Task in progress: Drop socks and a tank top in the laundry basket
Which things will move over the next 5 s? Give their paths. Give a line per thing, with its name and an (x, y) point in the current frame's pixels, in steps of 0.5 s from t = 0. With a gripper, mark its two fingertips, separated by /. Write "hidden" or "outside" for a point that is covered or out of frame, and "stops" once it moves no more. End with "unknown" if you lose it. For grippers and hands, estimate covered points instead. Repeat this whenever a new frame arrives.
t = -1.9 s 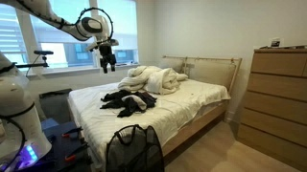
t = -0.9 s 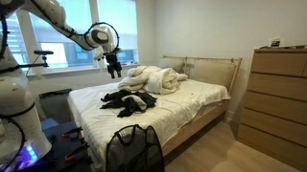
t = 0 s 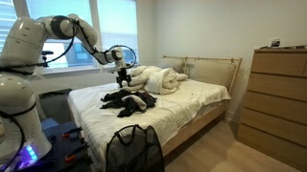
light grey sock: (136, 101) (136, 101) (136, 101) (136, 101) (136, 101) (137, 100) (134, 92) (132, 82) (128, 71) (124, 73) (119, 81)
gripper: (129, 87)/(122, 88) (129, 91)/(124, 90) (129, 94)/(126, 92) (130, 96)/(128, 94) (131, 98)/(130, 96) (131, 97)/(131, 97) (131, 90)/(131, 90) (130, 72)/(130, 72) (127, 64)/(127, 64) (124, 63)/(124, 63) (119, 69)/(119, 69)

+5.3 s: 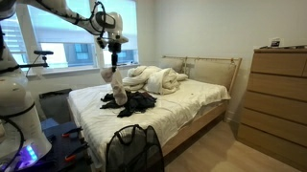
light grey sock: (116, 85) (116, 92) (120, 107) (123, 122) hidden hidden hidden hidden hidden hidden hidden
gripper: (115, 72)/(115, 72) (112, 77)/(112, 77) (118, 87)/(119, 87) (117, 92)/(119, 93) (114, 86)/(117, 87) (114, 81)/(112, 81) (122, 82)/(117, 83) (131, 86)/(125, 87) (138, 87)/(133, 87) (139, 83)/(134, 83) (137, 87)/(132, 87)

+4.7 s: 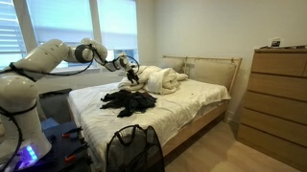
red and black patterned sock: (142, 96) (142, 96) (142, 96) (142, 96) (142, 96) (142, 96) (142, 96) (142, 96) (142, 96) (142, 94) (139, 86)
gripper: (138, 84)/(133, 83) (136, 89)/(131, 89) (134, 92)/(129, 91) (133, 95)/(128, 95) (133, 96)/(128, 96) (133, 96)/(127, 95) (133, 96)/(128, 95) (134, 97)/(131, 97) (133, 98)/(132, 98) (132, 95)/(132, 95) (133, 78)/(132, 78)

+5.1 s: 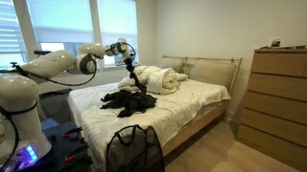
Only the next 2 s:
red and black patterned sock: (139, 85) (137, 76) (135, 70) (134, 64) (139, 65)
gripper: (133, 76)/(133, 75) (133, 61)/(133, 61) (132, 51)/(131, 51) (129, 42)/(129, 42) (134, 42)/(134, 43)

